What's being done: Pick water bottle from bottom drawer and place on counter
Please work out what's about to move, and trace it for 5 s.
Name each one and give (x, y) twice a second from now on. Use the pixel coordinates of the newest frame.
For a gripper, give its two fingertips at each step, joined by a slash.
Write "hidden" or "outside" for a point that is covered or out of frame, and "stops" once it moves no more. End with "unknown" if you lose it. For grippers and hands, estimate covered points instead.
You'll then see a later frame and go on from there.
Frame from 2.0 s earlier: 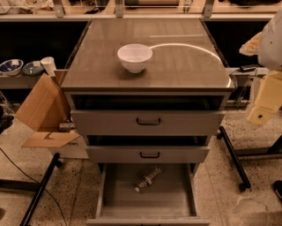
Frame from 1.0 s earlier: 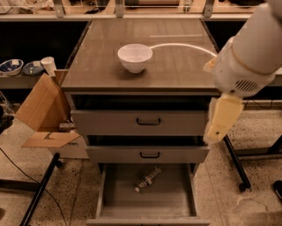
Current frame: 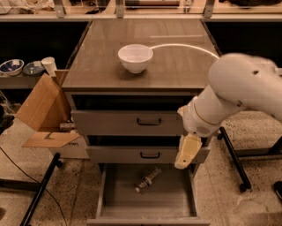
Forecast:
robot gripper: (178, 167)/(178, 112) (175, 174)/(177, 123) (170, 184)/(173, 137) (165, 193)/(168, 148) (162, 194)/(164, 151) (159, 200)/(159, 160) (157, 205)/(157, 168) (153, 209)/(154, 173) (149, 210)/(152, 177) (145, 211)/(150, 180) (142, 211)/(149, 181)

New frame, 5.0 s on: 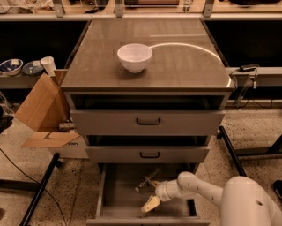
robot gripper: (142, 211)/(149, 181) (139, 206)/(149, 179) (134, 202)/(147, 175) (132, 200)/(145, 173) (128, 197)/(142, 171) (125, 194)/(140, 169) (123, 192)/(139, 168) (123, 190)/(141, 168) (124, 190)/(142, 169) (125, 191)/(143, 171) (126, 193)/(144, 173)

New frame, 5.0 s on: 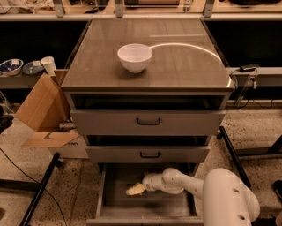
clear plastic water bottle: (149, 181) (151, 184) (153, 188) (156, 191) (159, 197) (161, 202) (163, 208) (164, 211) stops
robot gripper: (126, 193)/(144, 173) (128, 195)/(145, 176) (131, 196)/(148, 178) (133, 197)/(150, 180) (135, 196)/(153, 177) (137, 197)/(155, 174) (138, 198)/(156, 172) (142, 199)/(156, 171) (146, 202)/(158, 172) (149, 204)/(160, 173) (154, 207)/(163, 175)

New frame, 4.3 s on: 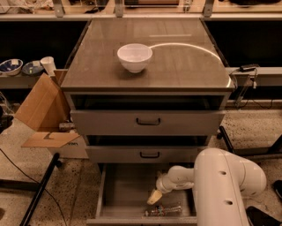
clear plastic water bottle: (164, 211) (164, 211) (164, 211) (164, 211) (164, 211) (163, 210) (162, 206) (161, 203) (166, 198) (168, 198) (171, 198)
robot gripper: (148, 203)/(159, 173) (152, 206)/(162, 175) (157, 209)/(166, 177) (160, 212)/(168, 179) (162, 213)/(169, 180) (163, 214)/(169, 182) (161, 215)/(168, 183) (160, 213)/(167, 185) (163, 205)/(167, 189) (165, 204)/(170, 191) (169, 206)/(173, 192)

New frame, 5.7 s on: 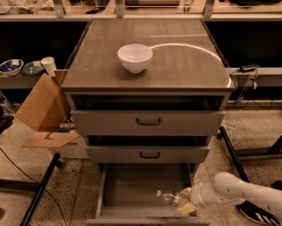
clear plastic water bottle: (178, 200) (182, 196) (183, 195) (190, 203) (200, 215) (213, 219) (215, 207) (207, 178) (196, 141) (195, 130) (194, 127)
robot gripper: (177, 209)/(180, 193) (182, 207)/(184, 190) (183, 206)/(186, 188) (190, 213)/(192, 194) (203, 224)/(203, 204) (216, 224)/(217, 208) (218, 224)/(221, 192) (207, 200)/(212, 160) (193, 163)/(200, 121) (192, 154)/(200, 112) (192, 151)/(200, 109)

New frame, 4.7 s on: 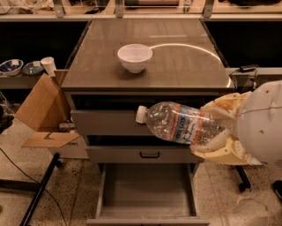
clear plastic water bottle: (194, 127) (194, 127) (194, 127) (195, 121) (196, 104) (197, 88) (199, 71) (205, 55) (218, 40) (227, 33) (226, 30)
robot gripper: (192, 151)/(200, 109) (192, 151)/(200, 109) (192, 151)/(200, 109) (191, 145)/(201, 103) (191, 125)/(202, 87) (190, 105)/(203, 70) (191, 86)/(204, 54) (197, 68)/(210, 39) (208, 53)/(221, 28) (215, 44)/(228, 23) (214, 41)/(227, 21)

